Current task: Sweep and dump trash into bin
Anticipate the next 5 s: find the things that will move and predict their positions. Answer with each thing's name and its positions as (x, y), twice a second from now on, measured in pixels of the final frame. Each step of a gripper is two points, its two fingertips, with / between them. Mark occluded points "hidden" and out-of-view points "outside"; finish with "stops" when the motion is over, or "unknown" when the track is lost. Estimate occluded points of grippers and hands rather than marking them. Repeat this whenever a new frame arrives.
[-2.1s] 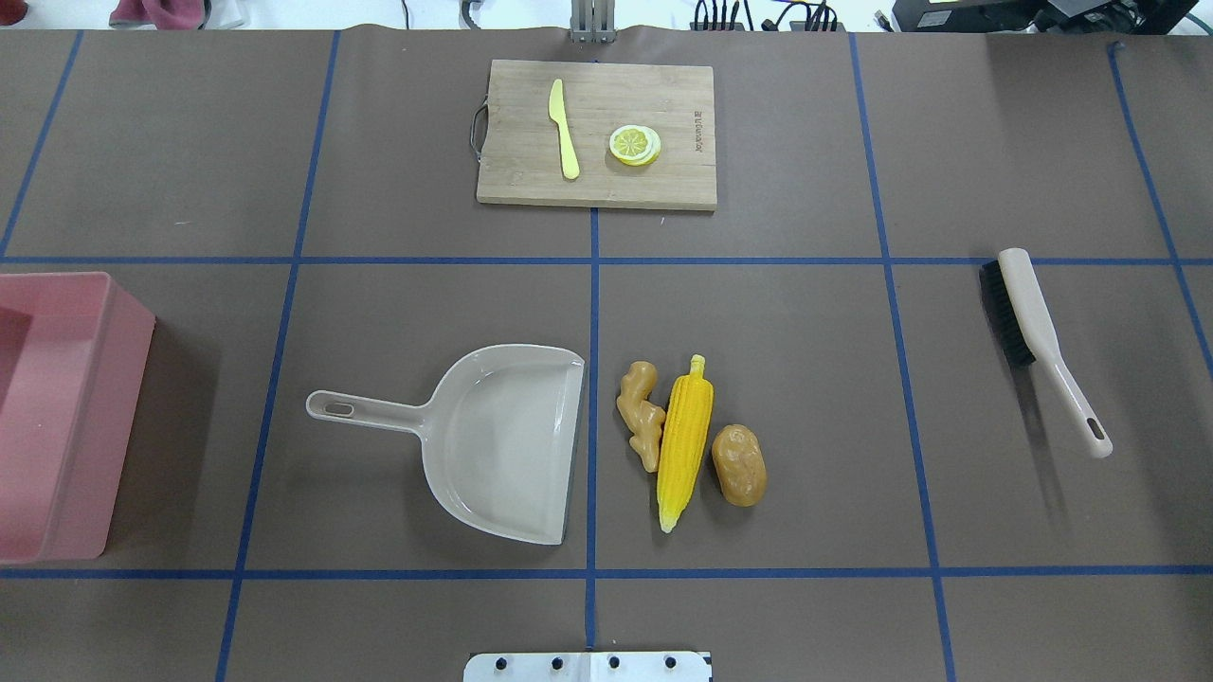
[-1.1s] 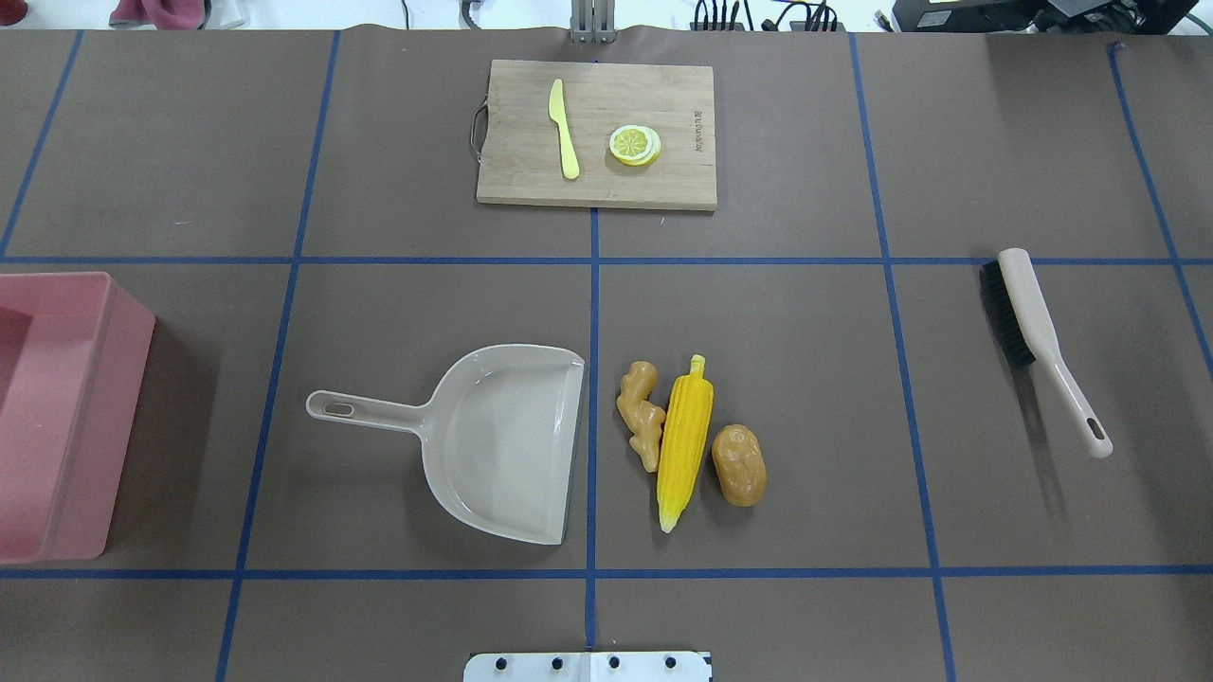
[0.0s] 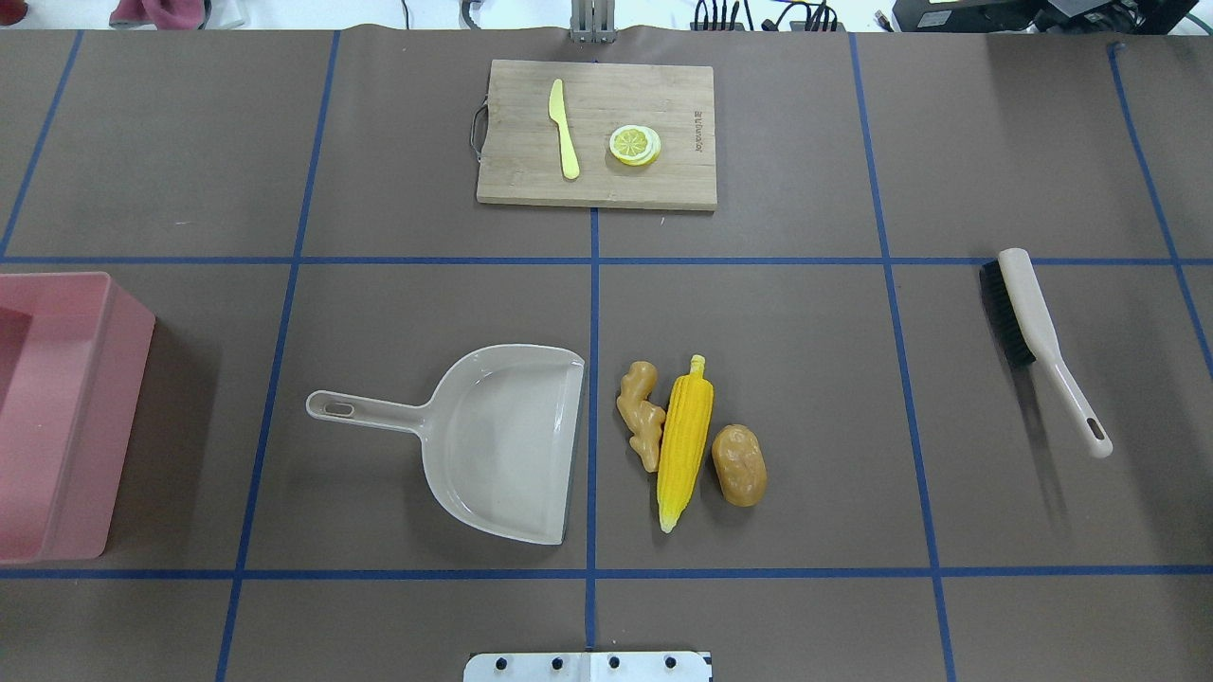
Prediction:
beige brush with black bristles: (1039, 341) (1039, 341) (1039, 341) (1039, 341) (1039, 341) (1039, 341) (1040, 340) (1035, 323) (1023, 295) (998, 284) (974, 273)
robot's left gripper: outside outside outside outside outside (74, 193)/(135, 241) (248, 245)/(278, 316) (352, 322)/(363, 399) (368, 322)/(363, 402) (380, 345)/(373, 420) (370, 361)/(361, 435)
robot's right gripper: outside outside (1093, 326)/(1168, 327) (1033, 375)/(1107, 374) (1027, 399)/(1101, 398) (1038, 407)/(1082, 407) (1047, 409)/(1068, 409) (1042, 388)/(1063, 388) (1030, 369)/(1052, 369) (1022, 355)/(1043, 355) (980, 344)/(1000, 343)

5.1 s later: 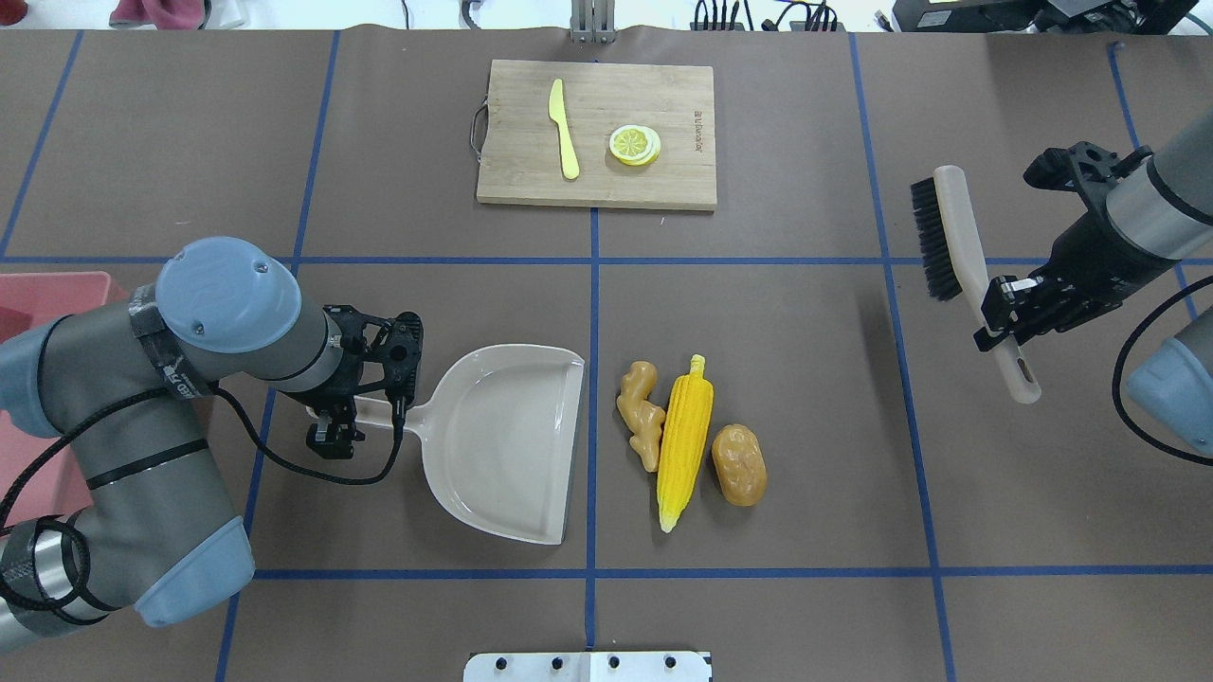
beige dustpan: (481, 439) (481, 439) (482, 439) (488, 435) (496, 432) (520, 431) (529, 430) (531, 436) (533, 445) stops
beige brush with black bristles: (968, 271) (951, 302) (883, 369) (847, 422) (814, 470) (816, 490) (814, 514) (792, 525) (762, 529) (742, 526) (701, 514)
yellow corn cob: (684, 443) (684, 443) (684, 443) (684, 443) (684, 443) (684, 443) (684, 443) (678, 442) (667, 440) (656, 435) (635, 422)
ginger root: (641, 415) (641, 415) (641, 415) (641, 415) (641, 415) (641, 415) (644, 415) (640, 412) (631, 407) (629, 399) (623, 380)
brown potato: (739, 464) (739, 464) (739, 464) (739, 464) (739, 464) (739, 464) (739, 464) (727, 466) (709, 468) (691, 473) (651, 479)
robot's left gripper: (367, 363)/(359, 437) (374, 370)/(365, 443) (379, 383)/(371, 439) (385, 406)/(381, 432) (395, 410)/(391, 437) (421, 409)/(417, 435) (428, 407)/(424, 434) (428, 409)/(423, 436) (430, 422)/(426, 449) stops
robot's right gripper: (977, 347)/(997, 347) (968, 373)/(987, 374) (897, 444)/(918, 443) (868, 493)/(888, 494) (811, 547)/(832, 549) (816, 569)/(838, 570) (818, 593)/(839, 595) (794, 610)/(815, 611) (759, 607)/(781, 607) (745, 604)/(766, 605) (695, 588)/(716, 589)

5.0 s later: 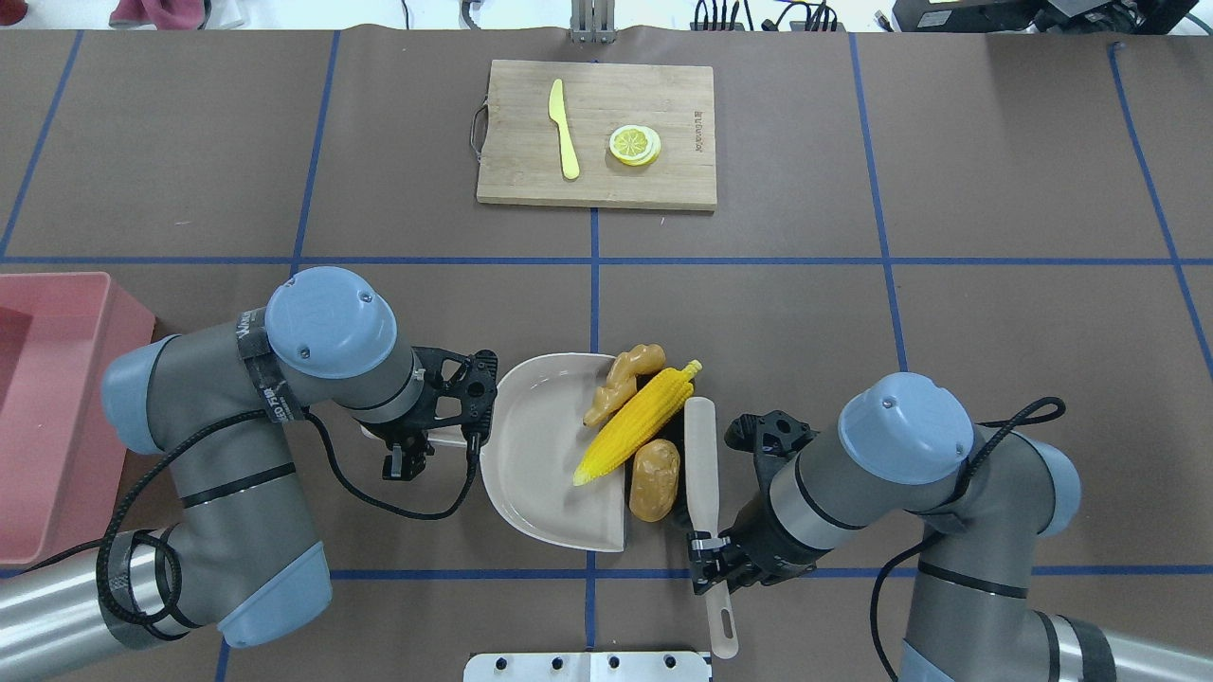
beige dustpan: (533, 449) (534, 450) (534, 451) (534, 455) (534, 456) (540, 456) (546, 455) (555, 452) (570, 443) (565, 423) (563, 413)
beige brush with black bristles: (703, 513) (655, 516) (610, 519) (603, 523) (629, 513) (663, 468) (698, 417) (721, 381) (722, 371) (683, 407) (672, 434)
yellow corn cob: (637, 422) (606, 417) (578, 411) (580, 415) (580, 418) (585, 417) (591, 416) (600, 411) (612, 402) (605, 408) (599, 412)
ginger root: (624, 381) (605, 374) (588, 368) (591, 371) (591, 375) (596, 374) (601, 372) (609, 367) (621, 354) (590, 369) (582, 373)
brown potato: (654, 479) (603, 482) (555, 485) (555, 490) (557, 492) (562, 491) (569, 490) (576, 486) (587, 479) (604, 476) (612, 475)
robot's left gripper: (432, 425)/(427, 452) (432, 427)/(428, 453) (433, 429)/(429, 455) (436, 434)/(431, 461) (435, 436)/(431, 462) (440, 434)/(435, 461) (447, 429)/(442, 457) (457, 426)/(453, 453) (466, 419)/(462, 447) (474, 399)/(471, 428) (470, 388)/(467, 418)
robot's right gripper: (698, 589)/(719, 590) (635, 588)/(658, 590) (592, 596)/(615, 598) (581, 598)/(604, 601) (603, 591)/(628, 595) (662, 545)/(686, 548) (718, 473)/(741, 469) (755, 455)/(774, 445) (750, 444)/(769, 433) (708, 478)/(728, 468) (692, 510)/(713, 500)

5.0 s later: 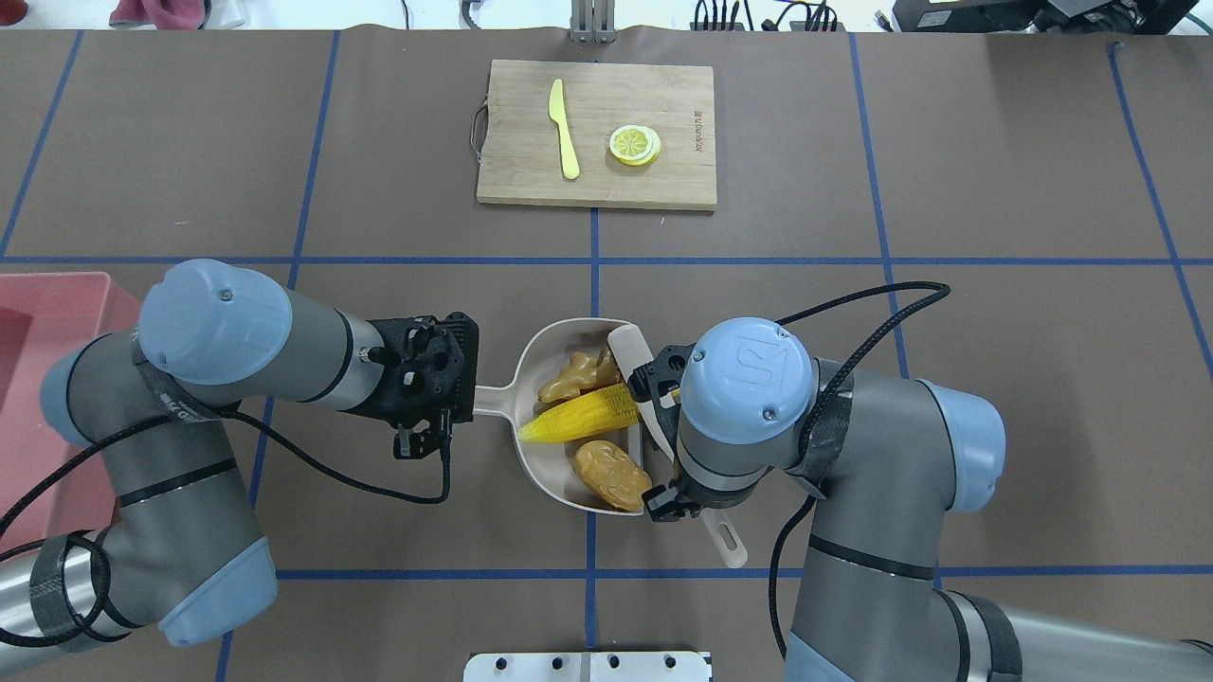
beige dustpan: (563, 413) (563, 413) (564, 411) (574, 400) (582, 386) (579, 374) (567, 376) (552, 381) (553, 381) (553, 381) (571, 361)
beige brush with black bristles: (671, 434) (696, 431) (726, 425) (749, 426) (773, 427) (799, 424) (831, 386) (876, 340) (928, 336) (979, 332) (984, 322)
yellow corn cob: (599, 411) (601, 419) (604, 416) (619, 404) (654, 384) (714, 336) (767, 252) (792, 204) (791, 192) (790, 180) (790, 178)
ginger root: (582, 373) (586, 371) (589, 369) (600, 358) (608, 342) (605, 332) (594, 335) (580, 340) (581, 341) (582, 343) (592, 323)
brown potato: (612, 475) (610, 475) (614, 473) (629, 463) (641, 448) (639, 437) (626, 438) (613, 441) (614, 439) (616, 438) (634, 414)
robot's left gripper: (470, 389)/(467, 418) (467, 389)/(465, 418) (468, 390)/(466, 419) (481, 383)/(480, 413) (483, 370)/(483, 400) (480, 360)/(480, 390) (468, 364)/(468, 393) (454, 371)/(455, 400) (457, 376)/(458, 404) (465, 374)/(466, 401) (479, 359)/(483, 386)
robot's right gripper: (692, 510)/(712, 500) (720, 506)/(742, 496) (750, 502)/(772, 492) (772, 498)/(795, 487) (794, 502)/(816, 491) (830, 497)/(853, 485) (857, 475)/(880, 462) (881, 381)/(902, 370) (915, 359)/(938, 356) (985, 403)/(1009, 403) (988, 393)/(1009, 392)

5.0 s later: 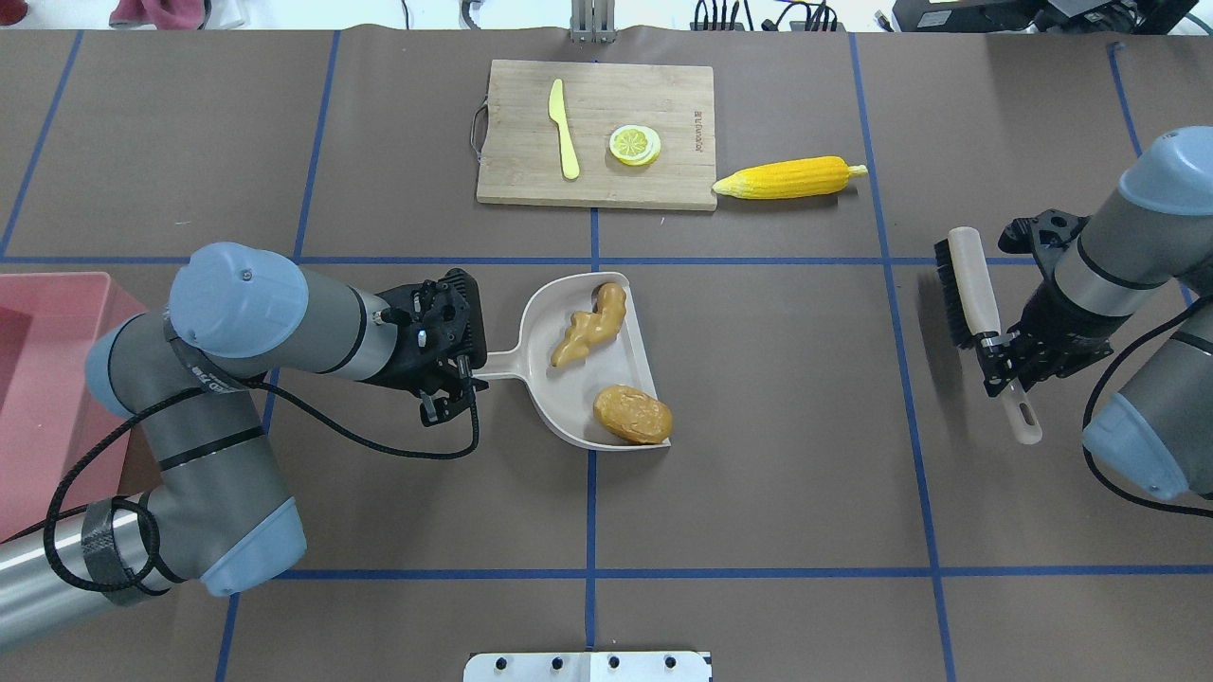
beige dustpan: (570, 362) (583, 345) (589, 334) (595, 322) (603, 293) (612, 257) (620, 226) (621, 222) (612, 230) (600, 247) (590, 260)
beige brush with black bristles: (984, 322) (984, 322) (977, 316) (966, 306) (949, 268) (929, 216) (910, 175) (893, 176) (869, 191) (845, 216) (836, 228)
yellow corn cob: (790, 178) (790, 178) (790, 178) (790, 178) (790, 178) (790, 178) (790, 178) (789, 179) (776, 186) (758, 197) (751, 202)
ginger root: (591, 324) (598, 307) (604, 295) (610, 282) (611, 256) (610, 222) (609, 195) (610, 192) (600, 203) (586, 222) (577, 237)
brown potato: (633, 415) (647, 393) (657, 377) (666, 361) (669, 336) (668, 306) (662, 281) (636, 277) (615, 280) (604, 290) (595, 300)
robot's left gripper: (479, 360)/(482, 387) (491, 348)/(497, 375) (498, 340)/(505, 366) (505, 334)/(514, 359) (513, 323)/(522, 348) (518, 303)/(529, 328) (523, 272)/(535, 298) (526, 272)/(538, 298) (519, 284)/(532, 308) (511, 296)/(525, 318) (507, 307)/(520, 329)
robot's right gripper: (988, 394)/(1009, 393) (988, 391)/(1009, 390) (989, 393)/(1010, 392) (979, 386)/(1001, 386) (972, 338)/(993, 333) (955, 264)/(973, 257) (936, 234)/(953, 226) (912, 239)/(929, 231) (898, 247)/(915, 239) (862, 289)/(880, 282) (857, 298)/(874, 291)

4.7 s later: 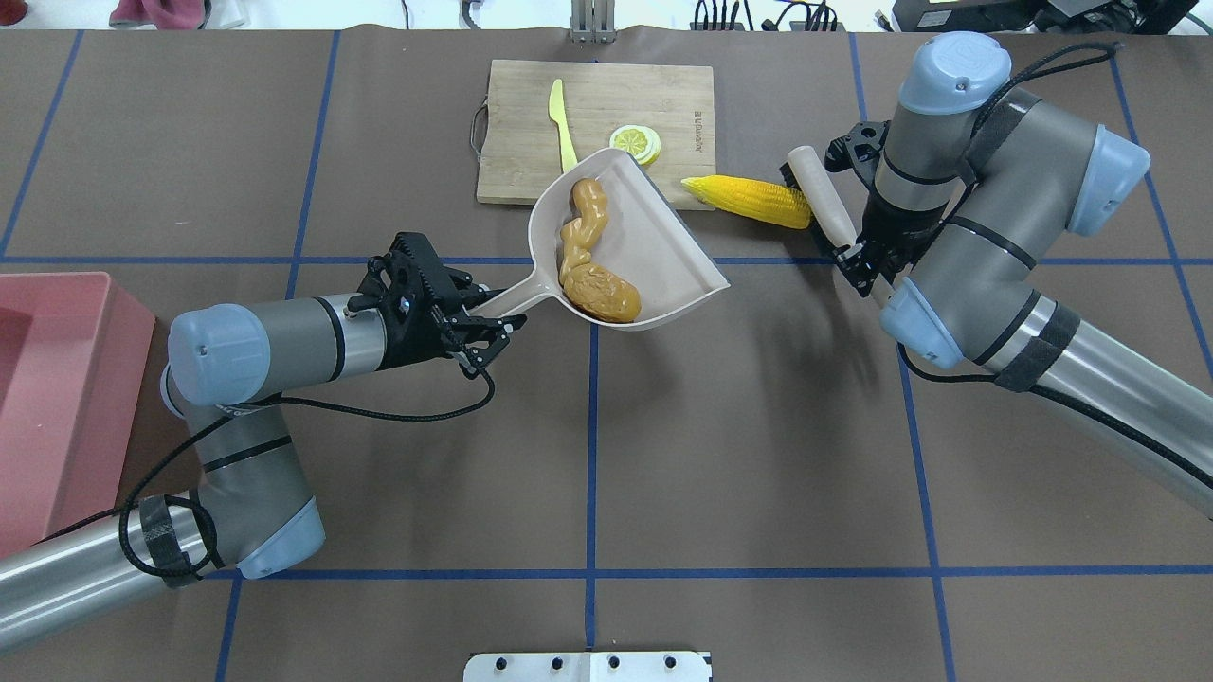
beige dustpan: (597, 252) (585, 266) (584, 272) (595, 269) (607, 276) (620, 292) (627, 301) (625, 306) (618, 312) (606, 314) (599, 311)
beige brush with black bristles: (838, 225) (834, 229) (831, 235) (827, 253) (795, 276) (810, 268) (852, 256) (855, 257) (838, 262) (831, 257) (838, 245)
yellow corn cob: (754, 201) (749, 203) (746, 210) (736, 228) (717, 232) stops
ginger root: (584, 227) (572, 243) (570, 250) (581, 247) (592, 253) (606, 268) (614, 277) (610, 282) (602, 287) (588, 289) (579, 286)
brown potato: (601, 294) (590, 304) (593, 308) (604, 305) (616, 310) (628, 328) (636, 339) (633, 344) (625, 348) (613, 348) (608, 341)
robot's left gripper: (510, 300)/(524, 322) (503, 311)/(516, 333) (505, 315)/(519, 335) (521, 311)/(535, 331) (532, 309)/(546, 329) (544, 337)/(558, 358) (550, 348)/(563, 369) (543, 349)/(557, 370) (534, 362)/(548, 382) (522, 363)/(537, 384) (509, 357)/(524, 377)
robot's right gripper: (859, 294)/(877, 287) (855, 299)/(873, 292) (850, 304)/(868, 299) (838, 324)/(857, 321) (796, 352)/(816, 349) (807, 340)/(827, 338) (878, 319)/(897, 316) (866, 330)/(885, 326) (850, 338)/(868, 335) (842, 324)/(861, 323) (850, 311)/(869, 311)

